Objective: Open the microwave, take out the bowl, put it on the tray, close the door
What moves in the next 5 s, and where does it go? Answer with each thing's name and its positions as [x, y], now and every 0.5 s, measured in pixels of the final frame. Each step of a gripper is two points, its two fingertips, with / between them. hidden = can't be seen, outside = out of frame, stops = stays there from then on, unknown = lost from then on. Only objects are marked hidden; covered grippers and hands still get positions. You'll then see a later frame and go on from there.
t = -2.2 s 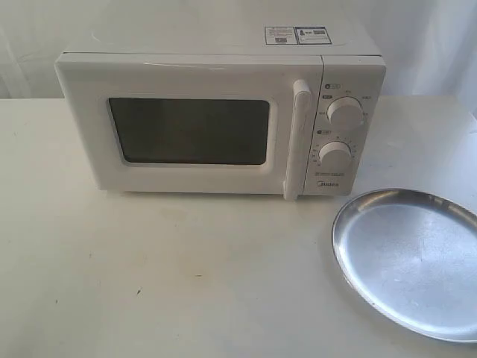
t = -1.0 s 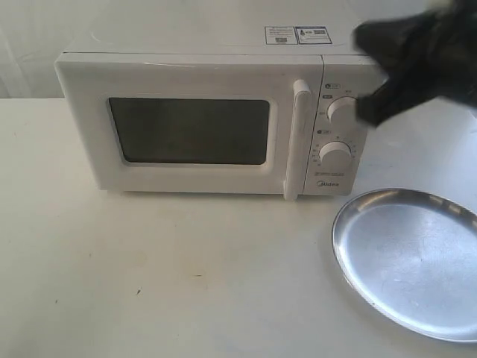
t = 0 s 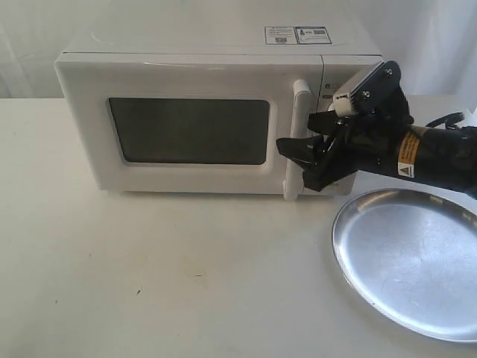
white microwave door: [192, 125] [192, 125] [192, 128] [187, 145] [176, 157] [155, 175] [122, 194] [87, 202] [52, 205] [38, 207] [36, 207]
cream bowl: hidden hidden hidden hidden [204, 130] [204, 130] [204, 130] [206, 126] [208, 120] stops
robot's right gripper: [284, 146]/[311, 122] [278, 169]/[297, 155] [282, 169]/[289, 162] [265, 203]/[268, 196] [269, 233]/[276, 215] [273, 275]/[273, 275] [214, 151]/[214, 151] [176, 163]/[183, 153] [180, 178]/[197, 141] [177, 158]/[190, 134] [183, 137]/[195, 111]

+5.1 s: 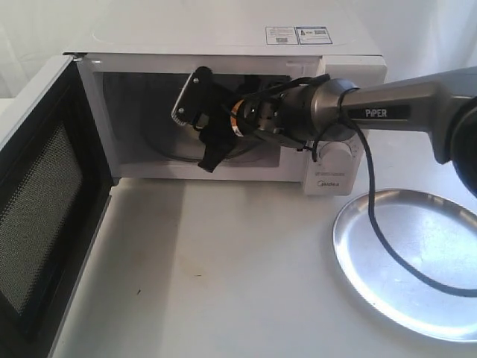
white microwave door: [36, 207] [36, 207] [36, 207] [36, 207] [36, 207] [36, 207] [36, 207] [38, 207] [101, 174] [192, 125] [192, 125]
cream bowl: [211, 119] [206, 115] [201, 110] [284, 179] [358, 212] [411, 230] [414, 237] [412, 238] hidden hidden hidden
robot's right gripper: [209, 135]/[222, 111] [211, 129]/[215, 123] [200, 138]/[201, 135] [253, 189]/[254, 186] [375, 222]/[377, 219] [365, 237]/[380, 217] [308, 192]/[320, 175] outside [46, 110]/[46, 110] [190, 85]/[190, 85] [233, 81]/[233, 81]

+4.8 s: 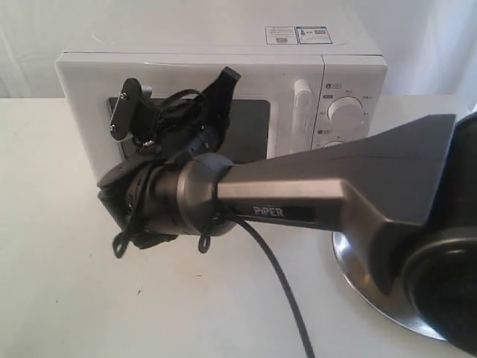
robot's right gripper: [222, 99]/[222, 99] [311, 94]/[311, 94] [420, 158]/[420, 158] outside [446, 202]/[446, 202] outside outside outside outside outside outside

